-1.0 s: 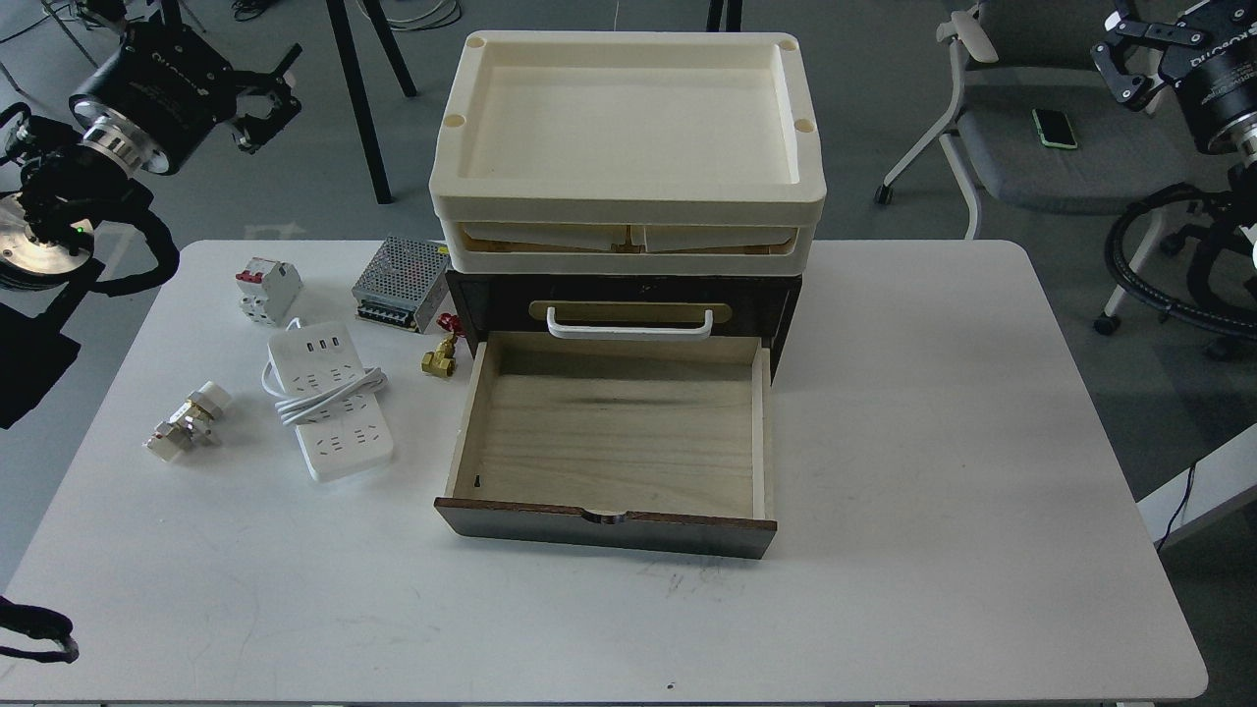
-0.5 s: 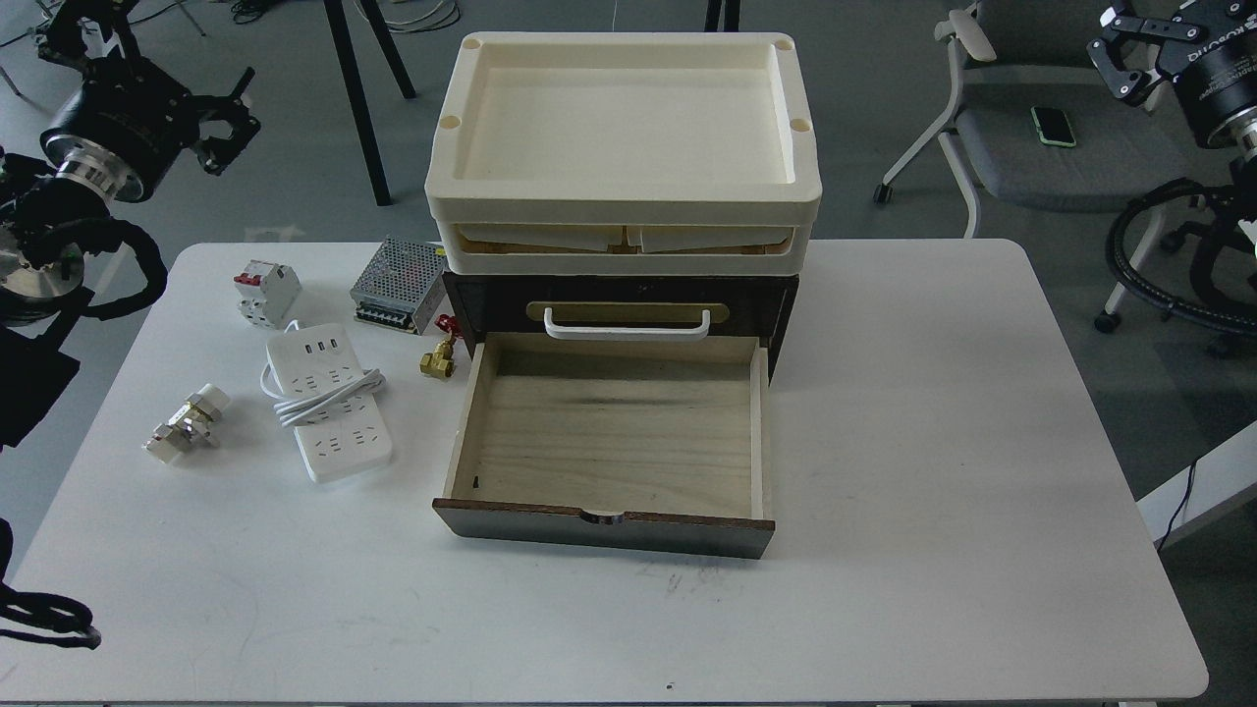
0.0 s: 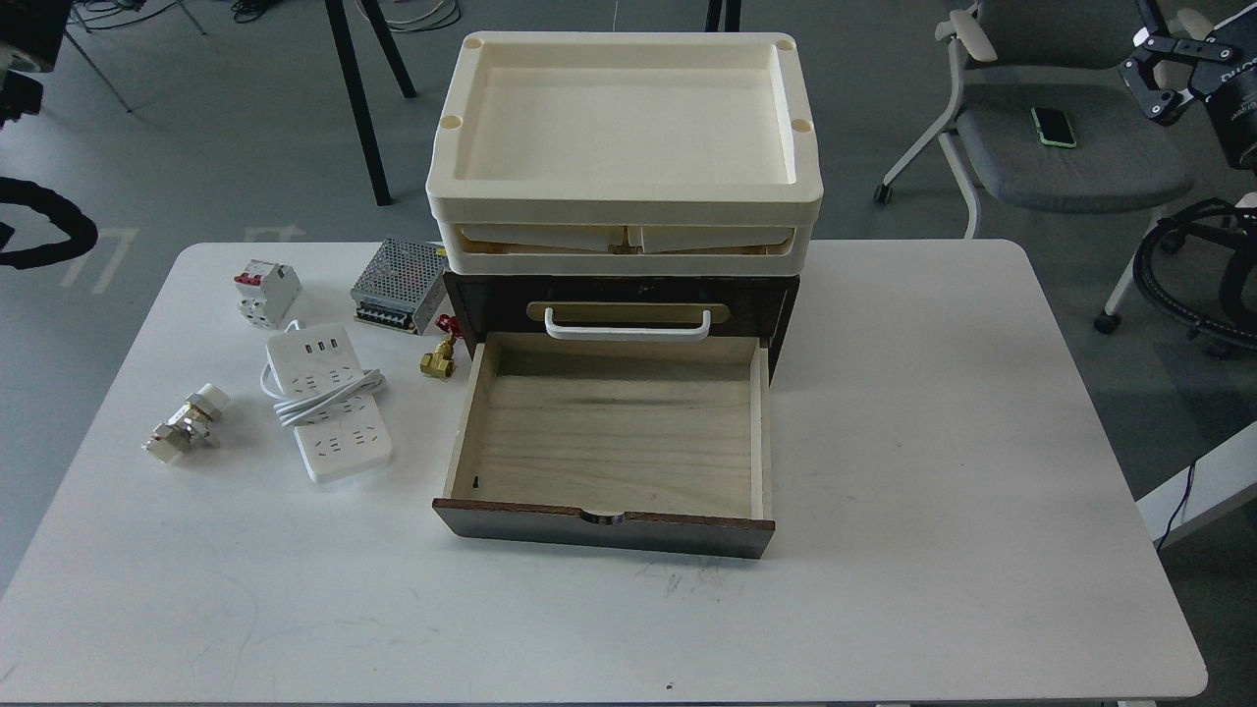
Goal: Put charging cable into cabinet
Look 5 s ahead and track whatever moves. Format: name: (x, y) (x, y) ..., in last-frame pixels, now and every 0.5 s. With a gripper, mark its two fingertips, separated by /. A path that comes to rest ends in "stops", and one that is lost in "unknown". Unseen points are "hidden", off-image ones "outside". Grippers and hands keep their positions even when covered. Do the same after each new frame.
white power strip with coiled cable: (330, 399) (330, 399) (330, 399) (330, 399) (330, 399) (330, 399) (331, 398) (317, 379) (493, 401) (581, 423) (576, 445)
robot's left gripper: outside (268, 20)/(236, 52) (354, 386)/(301, 345) (384, 397)/(332, 359) (375, 396)/(339, 370) (363, 395)/(328, 372) (352, 385)/(352, 385) (309, 340)/(309, 340) (510, 375)/(510, 375) (558, 371)/(558, 371) (573, 400)/(571, 401)
robot's right gripper: outside outside/(1196, 32) outside/(1229, 60) outside/(1237, 73) outside/(1238, 77) outside/(1241, 87) outside/(1252, 93) outside outside outside outside

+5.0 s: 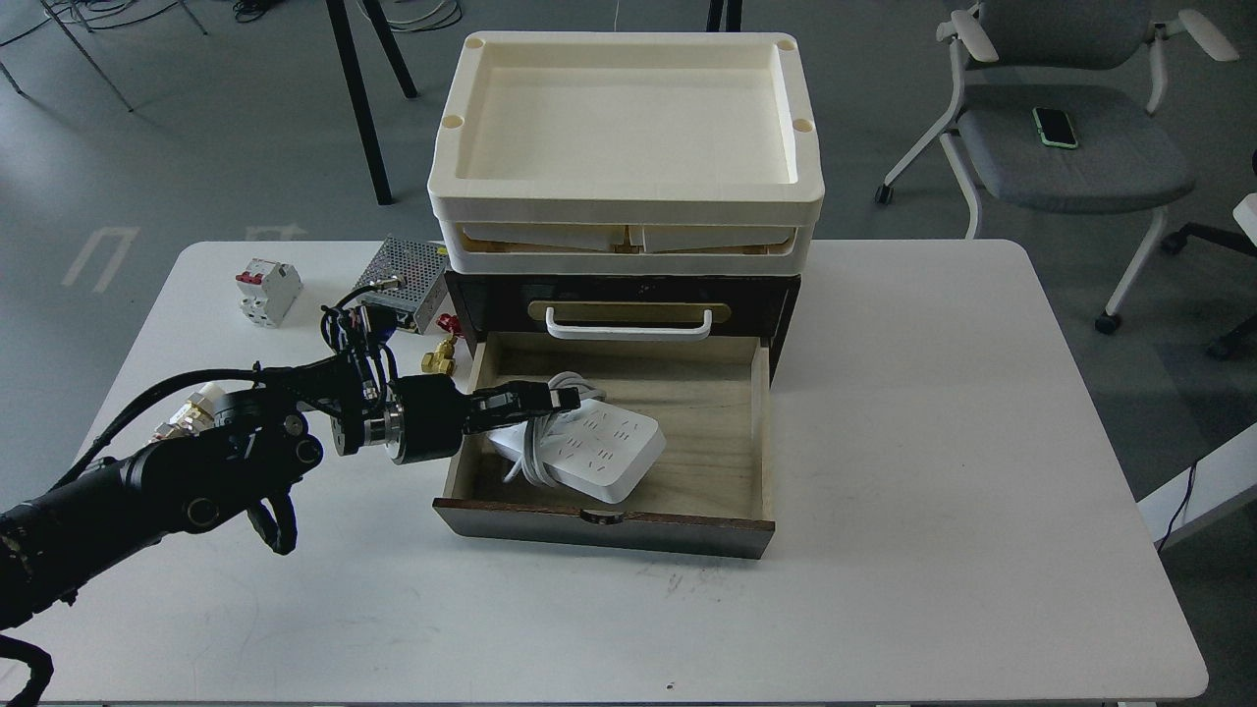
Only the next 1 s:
robot's left gripper: (570, 399)/(569, 399) (587, 378)/(557, 406) (457, 306)/(434, 349)

